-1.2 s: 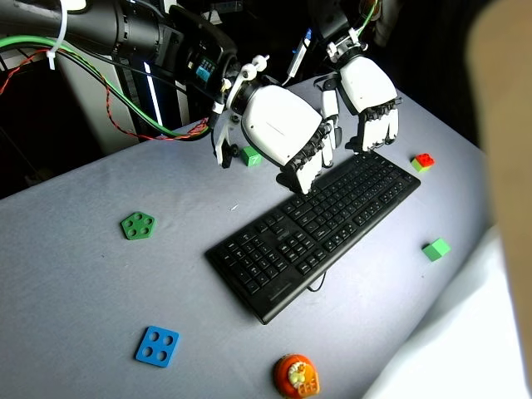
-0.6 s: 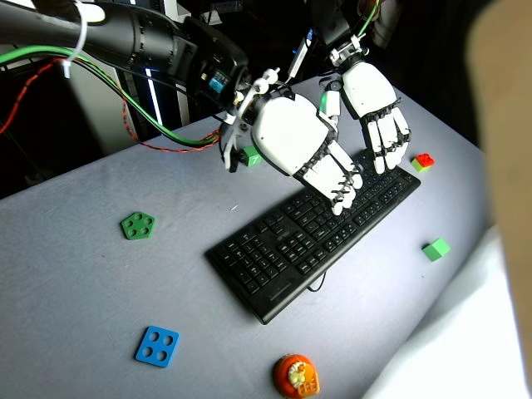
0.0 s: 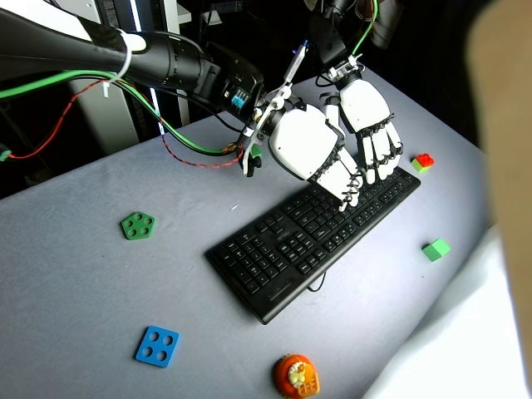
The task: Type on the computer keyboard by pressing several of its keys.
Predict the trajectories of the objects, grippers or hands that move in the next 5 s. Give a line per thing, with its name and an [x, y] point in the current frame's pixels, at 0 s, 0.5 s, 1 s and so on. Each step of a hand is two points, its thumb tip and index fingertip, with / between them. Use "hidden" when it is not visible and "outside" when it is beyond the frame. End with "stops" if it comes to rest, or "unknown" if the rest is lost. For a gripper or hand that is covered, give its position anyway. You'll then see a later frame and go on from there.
left white robot hand: [326, 162]/[357, 187] [326, 174]/[353, 204] [326, 178]/[353, 210] [323, 176]/[350, 209] [320, 174]/[349, 207] [320, 172]/[350, 205] [320, 169]/[352, 201] [311, 179]/[351, 212] stops
right white robot hand: [336, 150]/[370, 182] [334, 159]/[373, 184] [332, 162]/[372, 186] [328, 163]/[368, 189] [328, 165]/[370, 191] [331, 164]/[376, 190] [334, 163]/[382, 188] [352, 169]/[403, 183] [345, 172]/[396, 185] [339, 172]/[391, 184] [336, 172]/[387, 185]

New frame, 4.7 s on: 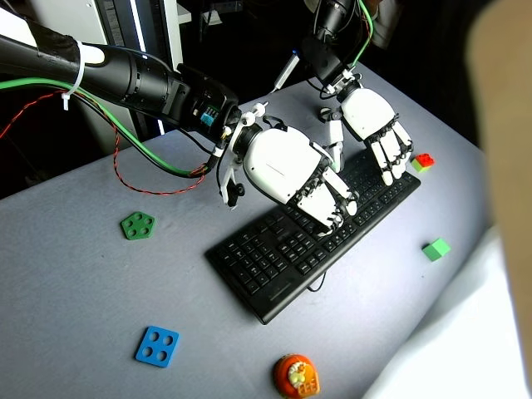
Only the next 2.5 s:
left white robot hand: [311, 179]/[352, 214] [311, 179]/[352, 214] [308, 180]/[350, 214] [298, 168]/[339, 202] [284, 165]/[324, 202] [270, 163]/[309, 203]
right white robot hand: [336, 171]/[388, 184] [337, 172]/[386, 186] [341, 172]/[388, 186] [334, 168]/[390, 183] [335, 158]/[389, 179] [337, 147]/[388, 175]

